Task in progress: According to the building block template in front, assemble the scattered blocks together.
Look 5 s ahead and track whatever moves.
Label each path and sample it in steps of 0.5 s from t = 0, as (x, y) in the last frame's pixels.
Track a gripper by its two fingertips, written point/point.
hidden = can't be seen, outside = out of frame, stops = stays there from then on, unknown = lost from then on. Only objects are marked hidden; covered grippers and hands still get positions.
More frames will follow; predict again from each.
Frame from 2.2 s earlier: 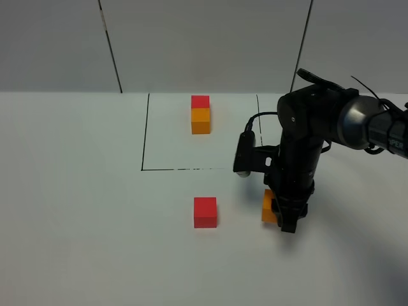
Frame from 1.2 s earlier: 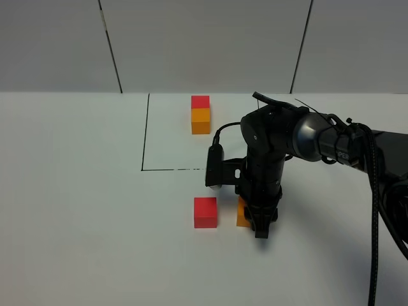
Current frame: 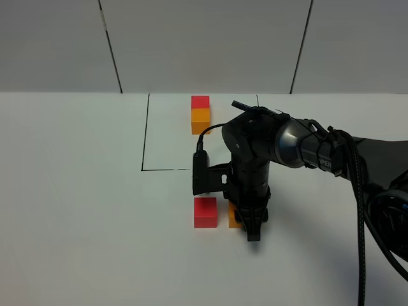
orange block: (240, 213) (238, 213) (234, 212) (231, 212) (227, 213) (221, 213) stops
red block: (205, 212) (205, 212) (205, 212) (205, 212) (204, 212) (198, 212) stops
black robot gripper: (251, 231)/(250, 208) (249, 232)/(247, 208) (245, 232)/(243, 208) (242, 232)/(240, 208) (238, 233)/(237, 208) (229, 232)/(229, 205) (223, 204)/(227, 181) (258, 143)/(266, 131) (307, 127)/(317, 117) (285, 174)/(291, 159) (241, 211)/(244, 189)

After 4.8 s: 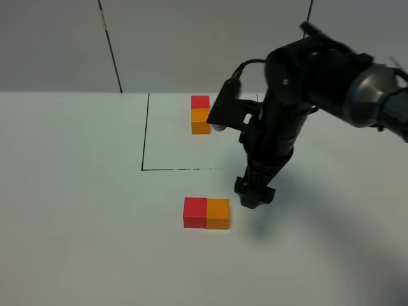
orange block: (217, 214) (217, 214) (217, 214) (217, 214) (217, 212) (217, 210) (217, 207) (220, 198) (219, 201) (216, 208) (211, 211)
red block: (195, 212) (195, 212) (195, 212) (195, 212) (197, 208) (200, 200) (205, 192) (217, 182) (219, 185) (215, 191) (209, 192)
black robot gripper: (249, 205)/(251, 187) (233, 217)/(236, 192) (217, 230)/(221, 196) (201, 242)/(205, 201) (200, 235)/(209, 200) (198, 222)/(218, 199) (197, 209)/(226, 196) (204, 196)/(232, 191) (205, 199)/(232, 197) (201, 208)/(233, 204) (191, 212)/(240, 208)

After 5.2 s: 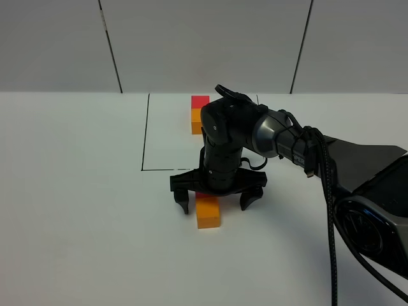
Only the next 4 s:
black robot gripper: (187, 214)/(243, 210) (218, 155)/(279, 157) (239, 115)/(303, 120) outside outside outside outside outside outside

